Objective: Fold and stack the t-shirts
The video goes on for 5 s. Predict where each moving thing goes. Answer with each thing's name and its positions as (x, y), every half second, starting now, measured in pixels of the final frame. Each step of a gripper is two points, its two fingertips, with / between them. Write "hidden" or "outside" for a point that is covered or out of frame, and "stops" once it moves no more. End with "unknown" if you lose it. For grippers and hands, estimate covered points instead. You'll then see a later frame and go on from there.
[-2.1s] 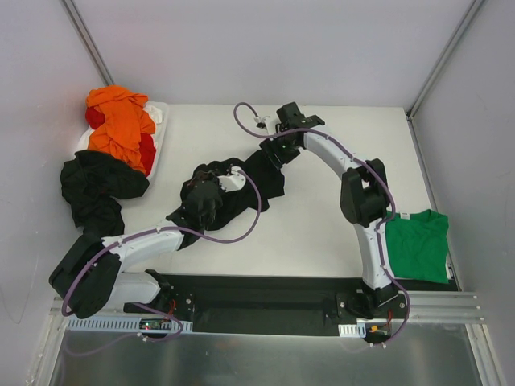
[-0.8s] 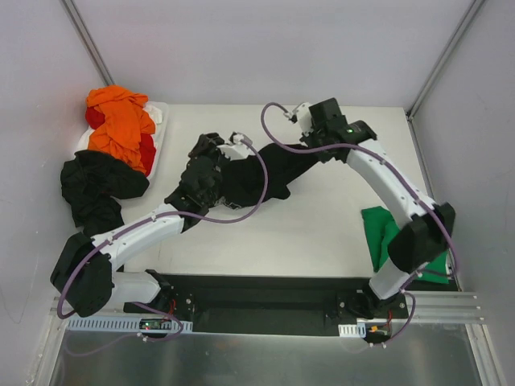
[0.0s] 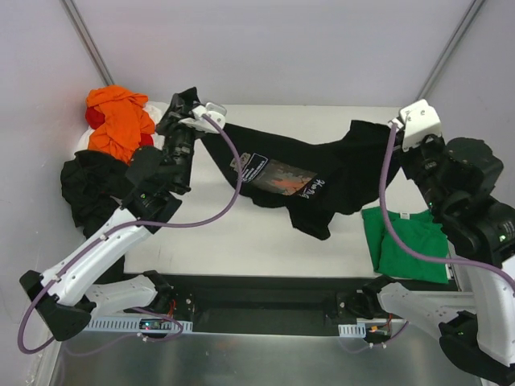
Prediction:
black printed t-shirt: (303, 166) (291, 155) (282, 140) (296, 143) (309, 148) (321, 134) (330, 142) (337, 142) (330, 154) (322, 172) (317, 169)
robot's left gripper: (176, 93)/(177, 93) (173, 80)/(174, 80) (148, 40)/(149, 40) (148, 38)/(150, 39) (165, 51)/(167, 51) (147, 39)/(148, 39) (166, 59)/(167, 60) (157, 70)/(159, 70) (157, 84)/(158, 84) (158, 104)/(159, 104) (166, 100)/(167, 101)
robot's right gripper: (407, 137)/(408, 137) (414, 115)/(414, 115) (422, 86)/(422, 86) (459, 78)/(460, 78) (455, 76)/(456, 76) (501, 71)/(501, 71) (506, 69)/(506, 68) (507, 80)/(508, 80) (507, 100)/(507, 100) (480, 115)/(481, 114) (463, 106)/(464, 106)

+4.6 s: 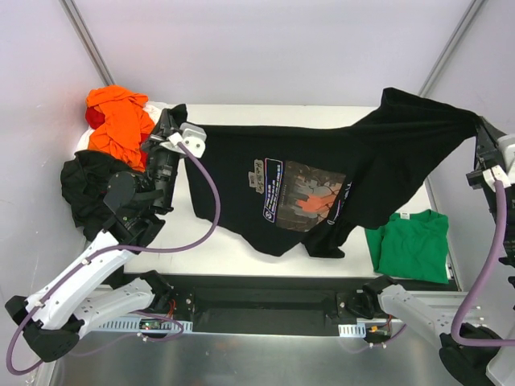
black printed t-shirt: (320, 177) (315, 166) (295, 159) (296, 151) (294, 148) (290, 150) (285, 154) (271, 162) (262, 166) stops
robot's left gripper: (163, 108)/(164, 108) (169, 98)/(170, 99) (168, 91)/(169, 91) (184, 92)/(184, 92) (193, 87)/(194, 88) (197, 88)/(198, 89) (192, 82)/(205, 89) (183, 68)/(205, 78) (188, 65)/(207, 77) (194, 89)/(212, 105) (189, 121)/(209, 137)
robot's right gripper: (476, 115)/(476, 114) (453, 104)/(453, 104) (428, 82)/(428, 82) (431, 71)/(431, 71) (417, 69)/(417, 68) (408, 70)/(408, 70) (395, 80)/(402, 77) (383, 86)/(417, 71) (377, 105)/(409, 90) (375, 132)/(409, 115) (360, 160)/(388, 142)

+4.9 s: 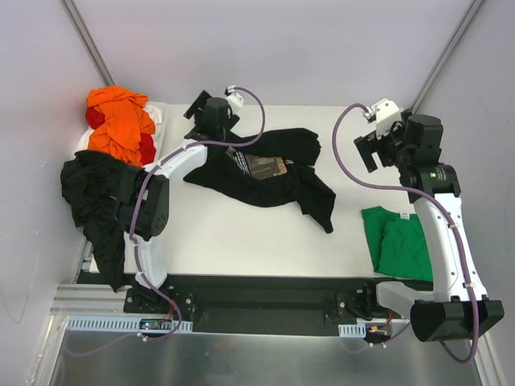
black printed t-shirt: (262, 166) (262, 166) (262, 166) (262, 166) (262, 166) (262, 166) (262, 166) (262, 167) (261, 169) (265, 182) (267, 192)
robot's left gripper: (191, 108)/(213, 124) (189, 154)/(205, 172) (189, 174)/(202, 191) (196, 174)/(207, 189) (192, 175)/(202, 186) (197, 179)/(201, 184) (196, 180)/(200, 185) (196, 181)/(199, 185) (195, 188)/(196, 189) (193, 196)/(193, 197) (189, 200)/(189, 201)
robot's right gripper: (365, 152)/(395, 135) (333, 207)/(351, 185) (327, 221)/(343, 200) (326, 221)/(341, 201) (325, 222)/(340, 202) (322, 224)/(337, 204) (321, 241)/(333, 220) (323, 236)/(329, 224) (334, 227)/(334, 227) (343, 234)/(343, 234) (347, 252)/(350, 245)

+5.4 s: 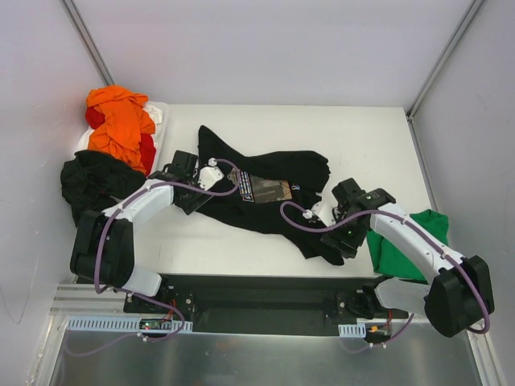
black printed t-shirt: (266, 195) (266, 195) (266, 195) (269, 193) (276, 190) (280, 189) (280, 189) (280, 188) (284, 184) (285, 184) (288, 181)
robot's left gripper: (182, 193)/(192, 207) (180, 172)/(199, 191) (180, 174)/(199, 193) (180, 174)/(199, 193) (179, 174)/(198, 192) (186, 162)/(206, 181) (195, 168)/(214, 187) (189, 184)/(208, 203) stops
robot's right gripper: (344, 257)/(351, 241) (326, 214)/(337, 196) (313, 207)/(324, 190) (315, 200)/(325, 183) (329, 188)/(341, 171) (322, 184)/(335, 163) (307, 172)/(321, 151) (301, 170)/(313, 150) (312, 161)/(313, 160) (313, 162)/(313, 162) (319, 160)/(319, 160)

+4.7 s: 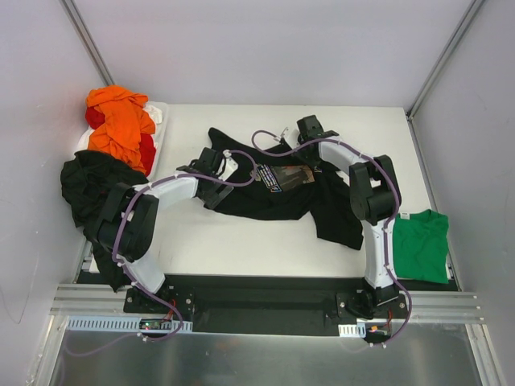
black printed t-shirt: (286, 184) (290, 179) (290, 175) (290, 175) (290, 177) (283, 182) (282, 183) (282, 182) stops
robot's left gripper: (193, 183)/(211, 201) (188, 185)/(206, 204) (184, 188)/(202, 207) (178, 194)/(198, 213) (176, 196)/(195, 215) (171, 200)/(189, 220) stops
robot's right gripper: (314, 162)/(314, 162) (323, 155)/(324, 155) (327, 151)/(327, 151) (332, 150)/(333, 150) (334, 151)/(334, 151) (332, 158)/(341, 143) (330, 157)/(338, 146) (332, 161)/(332, 161) (334, 139)/(334, 139) (336, 128)/(336, 127) (338, 112)/(339, 109)

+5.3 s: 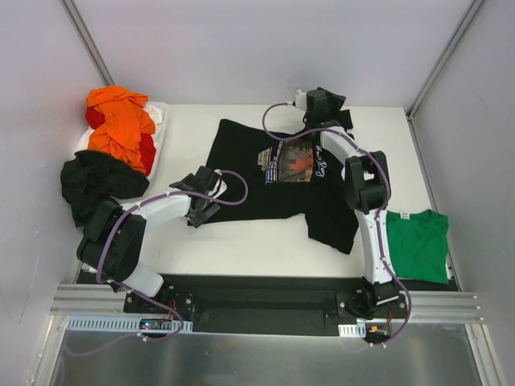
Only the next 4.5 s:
black printed t-shirt: (282, 178) (282, 178) (282, 178) (282, 178) (287, 179) (297, 179) (302, 179) (302, 179) (302, 179) (291, 181)
robot's left gripper: (173, 198)/(190, 218) (178, 190)/(196, 211) (180, 188)/(198, 208) (180, 189)/(198, 209) (180, 190)/(198, 210) (181, 191)/(199, 212) (191, 160)/(211, 180) (217, 153)/(234, 172) (219, 149)/(235, 168) (203, 150)/(220, 169)
robot's right gripper: (335, 113)/(343, 97) (333, 145)/(346, 128) (332, 159)/(349, 147) (324, 164)/(340, 154) (327, 169)/(343, 160) (351, 178)/(368, 168) (344, 171)/(361, 159) (344, 176)/(364, 162) (344, 181)/(365, 166) (345, 200)/(366, 184)

